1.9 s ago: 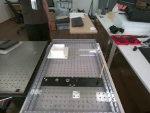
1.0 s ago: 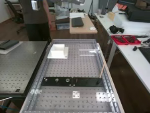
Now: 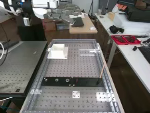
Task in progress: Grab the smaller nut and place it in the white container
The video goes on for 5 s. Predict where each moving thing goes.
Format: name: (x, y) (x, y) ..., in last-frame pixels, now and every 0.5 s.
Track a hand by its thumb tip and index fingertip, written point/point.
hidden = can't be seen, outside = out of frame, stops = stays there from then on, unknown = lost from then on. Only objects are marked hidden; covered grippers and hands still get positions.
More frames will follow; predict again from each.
five-fingered robot hand: (63, 15)/(75, 10) (56, 28)/(67, 23) (49, 40)/(58, 36) (47, 50)/(54, 47) (45, 60)/(51, 57) (45, 69)/(49, 69) (44, 76)/(48, 76) (44, 78)/(48, 78) (44, 80)/(48, 79) stops
human hand, black glove on the left: outside outside (27, 5)/(31, 5) (27, 9)/(31, 10) (27, 14)/(30, 15) (26, 19)/(29, 20) (26, 21)/(29, 23) (26, 22)/(29, 24) (26, 23)/(29, 24) stops
human hand, bare on the right: (44, 26)/(45, 29) (40, 26)/(42, 29) (36, 26)/(38, 30) (34, 29)/(36, 32) (32, 31)/(36, 33) (32, 31)/(36, 33) stops

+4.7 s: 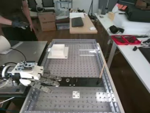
five-fingered robot hand: (45, 80)/(48, 80) (45, 80)/(48, 80) (45, 80)/(48, 80) (45, 81)/(48, 80) (45, 81)/(48, 80) (45, 81)/(48, 80) (45, 80)/(48, 80) (45, 80)/(48, 80) (46, 80)/(48, 79) (46, 77)/(49, 76) (47, 74)/(50, 73)
human hand, black glove on the left: (26, 23)/(29, 25) (26, 24)/(30, 25) (27, 24)/(30, 25) (27, 24)/(30, 25) (27, 24)/(30, 25) (27, 24)/(30, 25) (27, 24)/(30, 25) (27, 24)/(31, 25) (28, 24)/(31, 25) (28, 22)/(31, 23) (29, 20)/(32, 20)

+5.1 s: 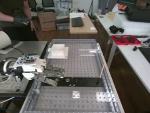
five-fingered robot hand: (47, 73)/(50, 72) (52, 60)/(54, 60) (55, 53)/(58, 52) (58, 48)/(60, 48) (60, 48)/(62, 47) (61, 47)/(67, 45) (67, 40)/(77, 35) (76, 29)/(88, 23) (81, 26)/(98, 19) (82, 24)/(103, 17) (82, 24)/(103, 17)
human hand, black glove on the left: (29, 19)/(32, 20) (33, 15)/(36, 15) (35, 12)/(39, 13) (38, 12)/(41, 13) (39, 12)/(42, 13) (40, 10)/(44, 10) outside outside outside outside outside
human hand, bare on the right: (32, 31)/(36, 32) (33, 31)/(36, 33) (33, 31)/(37, 33) (34, 30)/(37, 32) (36, 30)/(38, 32) (43, 29)/(46, 30) outside outside outside outside outside

